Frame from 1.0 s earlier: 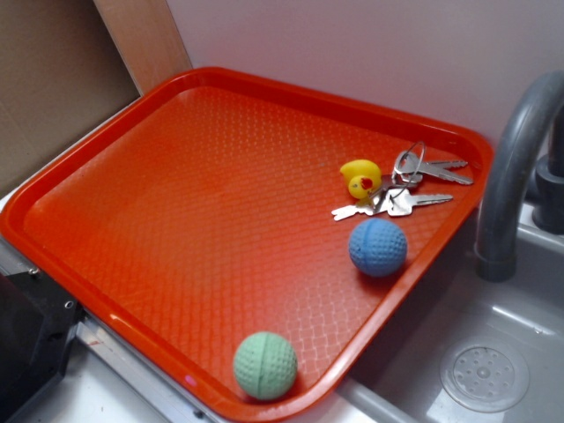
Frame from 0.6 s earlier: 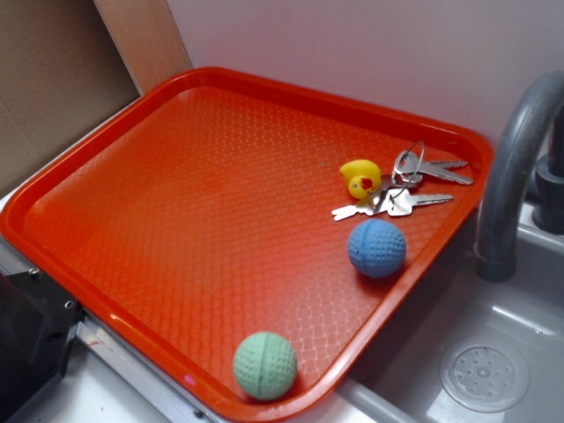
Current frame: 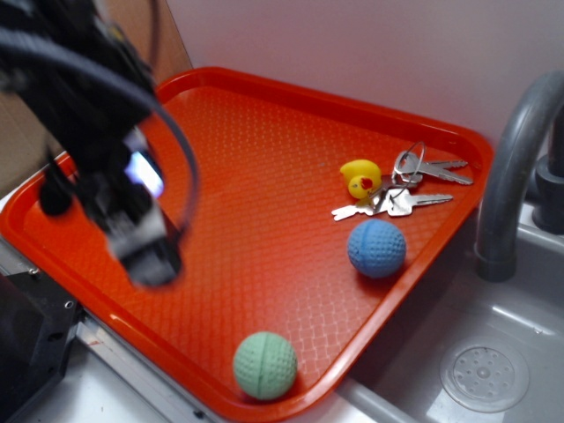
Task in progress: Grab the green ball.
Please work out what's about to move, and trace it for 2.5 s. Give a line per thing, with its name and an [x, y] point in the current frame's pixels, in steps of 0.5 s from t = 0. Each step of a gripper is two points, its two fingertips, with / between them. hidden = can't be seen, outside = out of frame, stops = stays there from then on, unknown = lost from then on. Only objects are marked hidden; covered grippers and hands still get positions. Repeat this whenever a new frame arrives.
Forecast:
green dimpled ball: [265, 365] [265, 365] [269, 366] [278, 369] [229, 304] [179, 238]
black robot gripper: [164, 275]/[155, 194] [227, 380]/[225, 291] [254, 400]/[256, 325] [272, 402]/[277, 341] [229, 336]/[227, 278] [182, 269]/[174, 211]

